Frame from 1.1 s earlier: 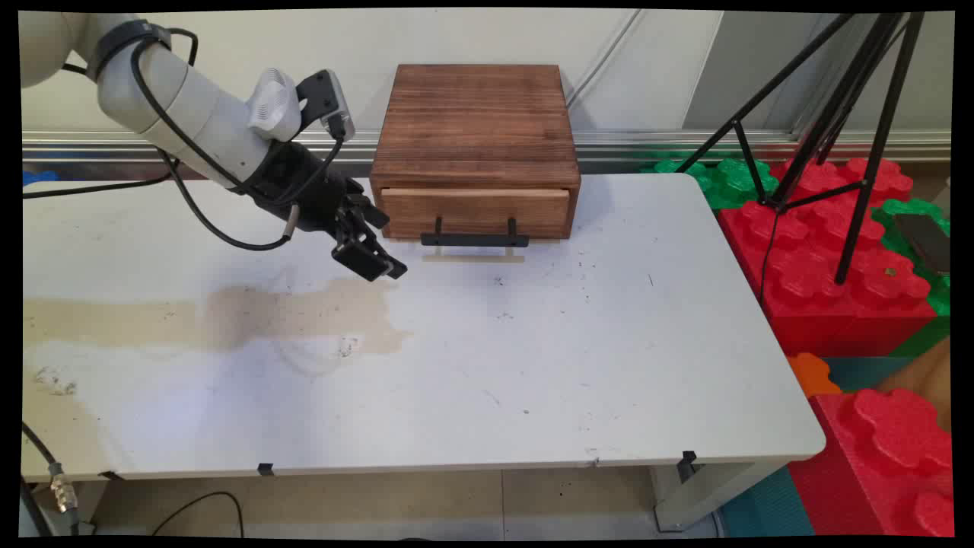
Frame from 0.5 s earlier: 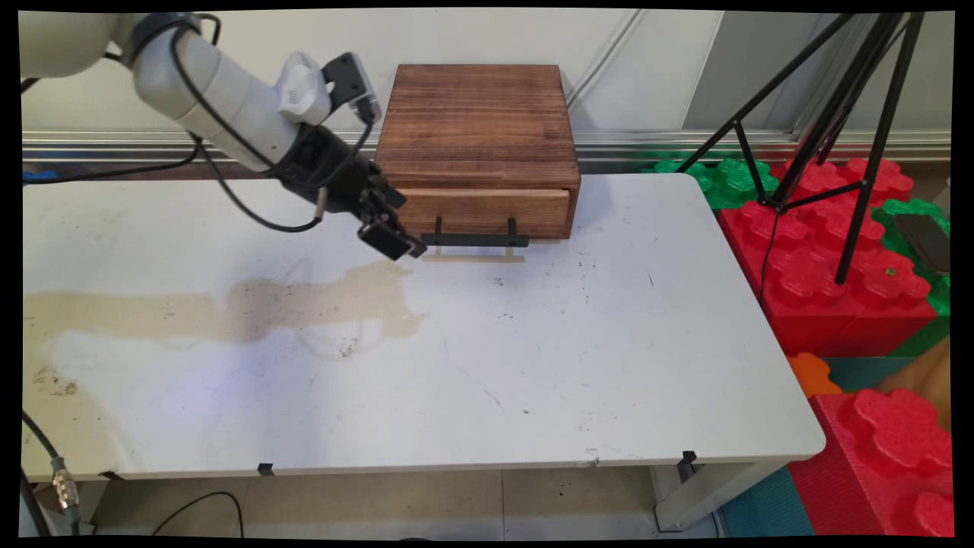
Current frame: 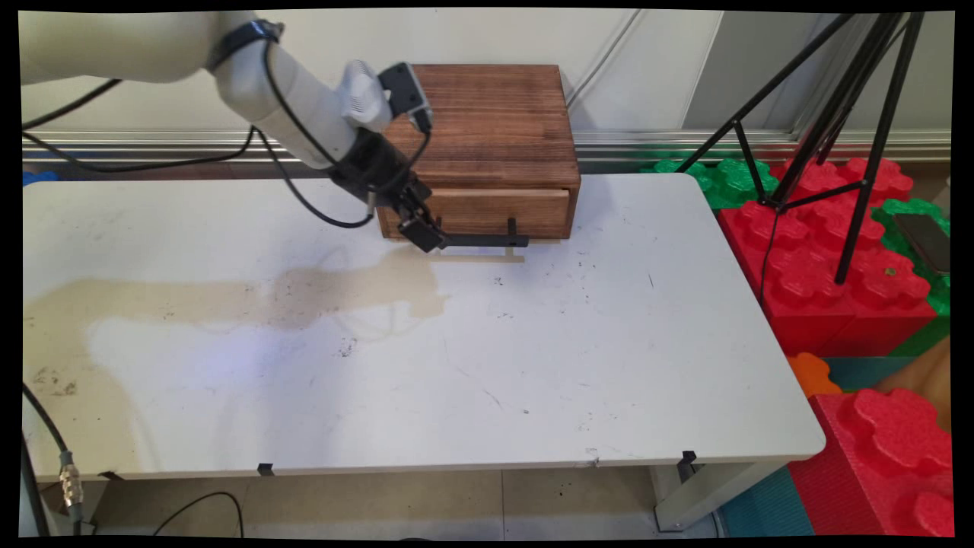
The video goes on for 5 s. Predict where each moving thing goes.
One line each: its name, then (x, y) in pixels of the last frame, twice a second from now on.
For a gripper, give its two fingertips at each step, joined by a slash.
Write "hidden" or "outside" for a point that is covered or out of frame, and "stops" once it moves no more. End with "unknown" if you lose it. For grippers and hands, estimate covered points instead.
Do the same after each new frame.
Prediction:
wooden drawer with black handle: (476, 160) (476, 160) (476, 160) (476, 160) (476, 165) (476, 175) (476, 190) (476, 206) (475, 222) (475, 237) (475, 253)
blue snack packet: hidden hidden hidden hidden hidden hidden hidden (478, 204) (478, 212) (477, 227) (476, 242)
black robot gripper: (441, 245)/(426, 198) (468, 253)/(453, 206) (481, 265)/(467, 218) (491, 281)/(477, 233) (494, 294)/(482, 244) (499, 309)/(484, 256) (499, 331)/(485, 276) (496, 355)/(483, 297) (493, 379)/(481, 317) (490, 405)/(480, 339) (486, 430)/(477, 360)

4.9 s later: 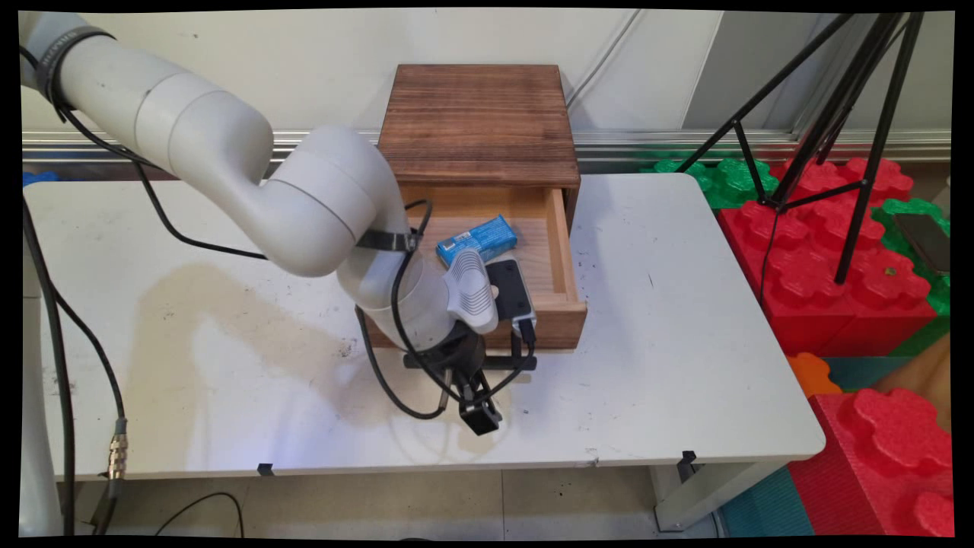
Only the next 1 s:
wooden drawer with black handle: (475, 251) (475, 263) (475, 276)
blue snack packet: (476, 241) (476, 253) (476, 265)
black robot gripper: (487, 428)/(478, 358) (482, 448)/(474, 374) (478, 467)/(470, 391)

